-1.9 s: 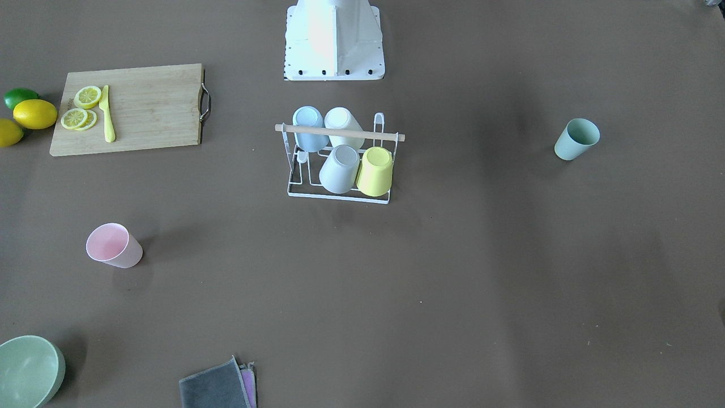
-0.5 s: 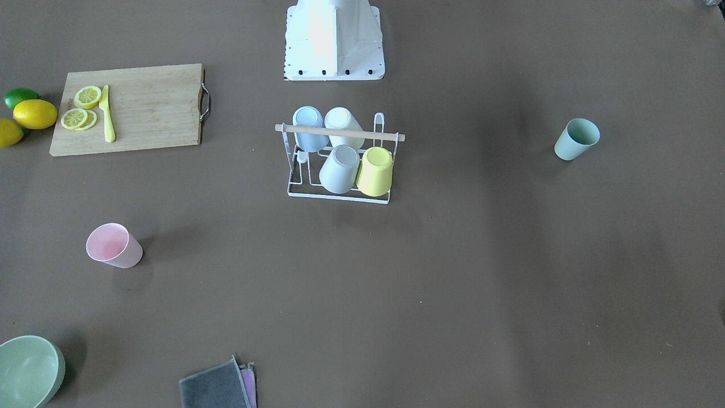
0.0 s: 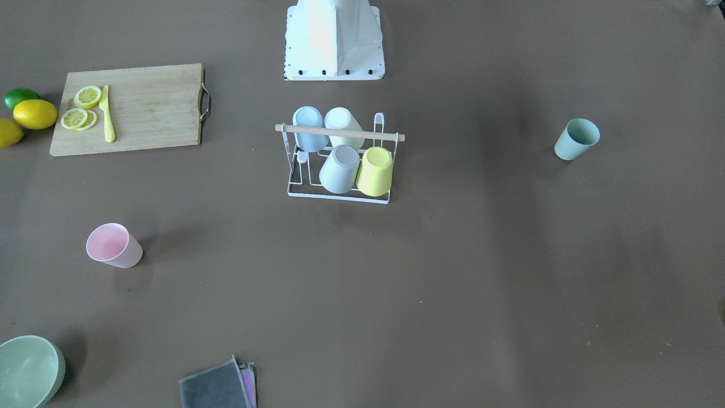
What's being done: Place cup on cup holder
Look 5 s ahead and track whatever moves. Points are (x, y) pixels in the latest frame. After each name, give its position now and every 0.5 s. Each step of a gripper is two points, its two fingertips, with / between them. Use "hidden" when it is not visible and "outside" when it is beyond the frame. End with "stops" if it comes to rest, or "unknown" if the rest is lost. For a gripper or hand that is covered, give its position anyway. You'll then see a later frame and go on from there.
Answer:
robot's left gripper: outside outside outside outside outside outside outside outside outside (723, 152)/(671, 148) (631, 165)/(589, 147)
robot's right gripper: outside outside outside outside outside outside outside (8, 217)/outside (80, 252)/(25, 264) (110, 285)/(56, 296) (143, 294)/(93, 303)

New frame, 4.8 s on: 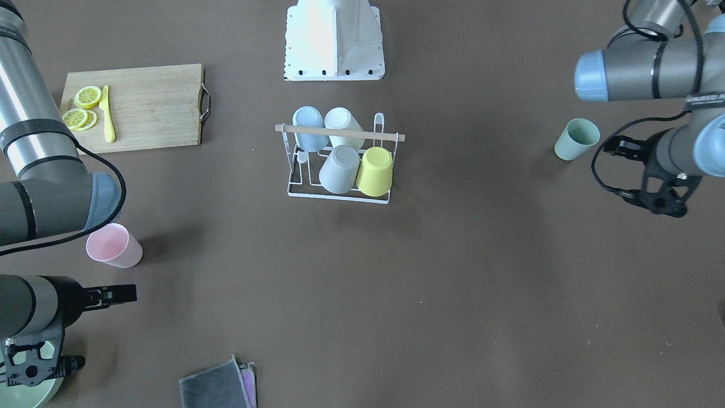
robot's left gripper: (666, 162)/(619, 151) (610, 161)/(572, 140) (596, 159)/(564, 135) (592, 159)/(560, 136) (584, 157)/(554, 135) (586, 156)/(557, 133) (590, 157)/(563, 132) (594, 154)/(567, 129) (598, 151)/(570, 126) (601, 147)/(573, 122) (601, 146)/(573, 122)
robot's right gripper: (130, 295)/(79, 304) (149, 287)/(100, 297) (147, 280)/(100, 292) (141, 273)/(94, 287) (146, 265)/(100, 278) (150, 260)/(105, 273) (149, 256)/(105, 269) (150, 253)/(106, 267) (152, 250)/(108, 263) (154, 245)/(110, 258) (150, 242)/(107, 256)

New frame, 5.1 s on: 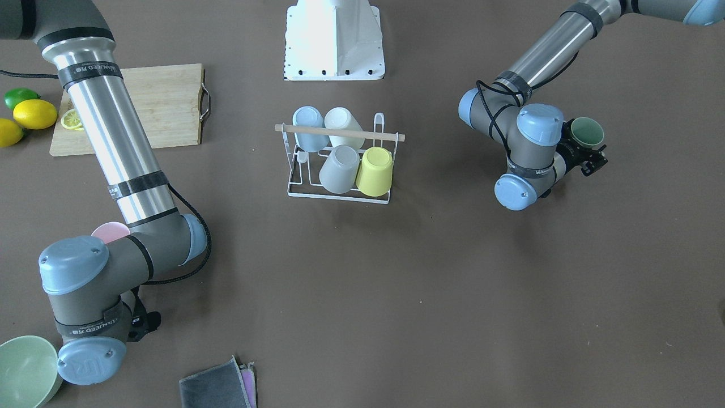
pink cup: (118, 245) (101, 252) (85, 259) hidden hidden (134, 299) (147, 286) (164, 270) (197, 238) (215, 217) (247, 192)
mint green cup: (581, 137) (582, 137) (582, 136) (600, 143) (604, 157) (597, 173) (569, 157) (535, 134) (482, 104) (441, 95) (417, 100)
robot's left gripper: (601, 146)/(573, 122) (599, 141)/(571, 120) (596, 137)/(575, 121) (613, 143)/(591, 127) (627, 160)/(604, 143) (618, 178)/(596, 159) (580, 180)/(555, 162) (543, 156)/(518, 136) (488, 122)/(462, 102) (447, 116)/(423, 98) (420, 108)/(396, 92)
robot's right gripper: (148, 242)/(108, 255) (140, 244)/(109, 255) (121, 253)/(87, 266) (108, 274)/(72, 291) (121, 285)/(85, 306) (158, 298)/(123, 318) (174, 297)/(137, 317) (193, 267)/(155, 290) (227, 235)/(193, 262) (244, 213)/(214, 245) (275, 190)/(250, 222)

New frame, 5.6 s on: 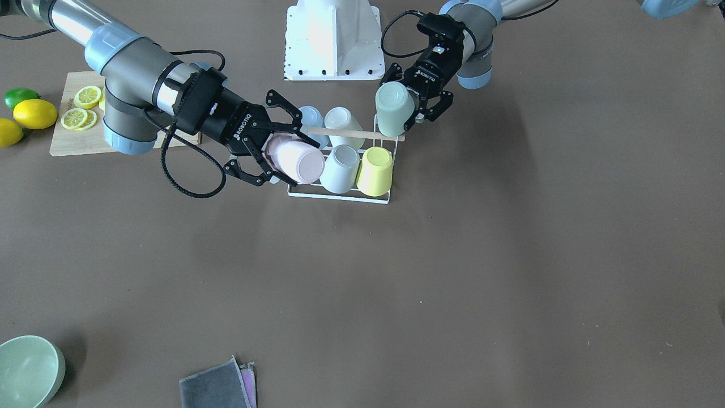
pink cup: (294, 158) (299, 159) (303, 159) (308, 155) (314, 151) (315, 149) (309, 150) (306, 150) (303, 149) (302, 154) (302, 164)
mint green cup: (393, 109) (387, 105) (382, 101) (383, 100) (384, 98) (384, 100) (385, 107) (384, 115) (382, 123) stops
robot's left gripper: (404, 127)/(379, 112) (393, 129)/(368, 114) (388, 119)/(364, 103) (387, 114)/(364, 98) (390, 116)/(367, 100) (394, 122)/(370, 106) (393, 125)/(370, 109) (402, 127)/(370, 106) (407, 129)/(373, 107) (428, 109)/(391, 88) (468, 149)/(428, 129)
robot's right gripper: (321, 151)/(300, 186) (324, 144)/(306, 179) (328, 151)/(312, 185) (341, 154)/(326, 186) (338, 138)/(326, 172) (335, 138)/(324, 171) (327, 139)/(315, 172) (327, 138)/(315, 171) (324, 137)/(313, 170) (316, 127)/(302, 172) (307, 135)/(290, 183)

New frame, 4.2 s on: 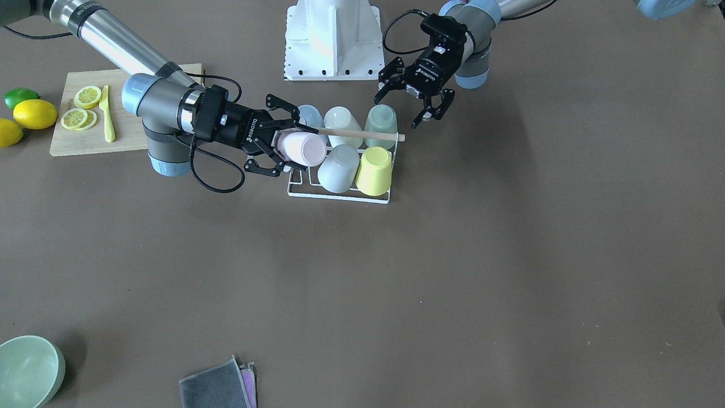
pink cup: (301, 148) (302, 159) (302, 168) stops
robot's left gripper: (413, 123)/(378, 100) (440, 116)/(402, 96) (514, 173)/(472, 155) (650, 184)/(603, 176) outside/(715, 161) outside outside stops
robot's right gripper: (320, 135)/(309, 169) (314, 128)/(299, 174) (289, 159)/(266, 207) (242, 236)/(200, 278) (201, 286)/(149, 313) (171, 288)/(119, 303) (130, 255)/(72, 264) (12, 227)/outside outside outside outside

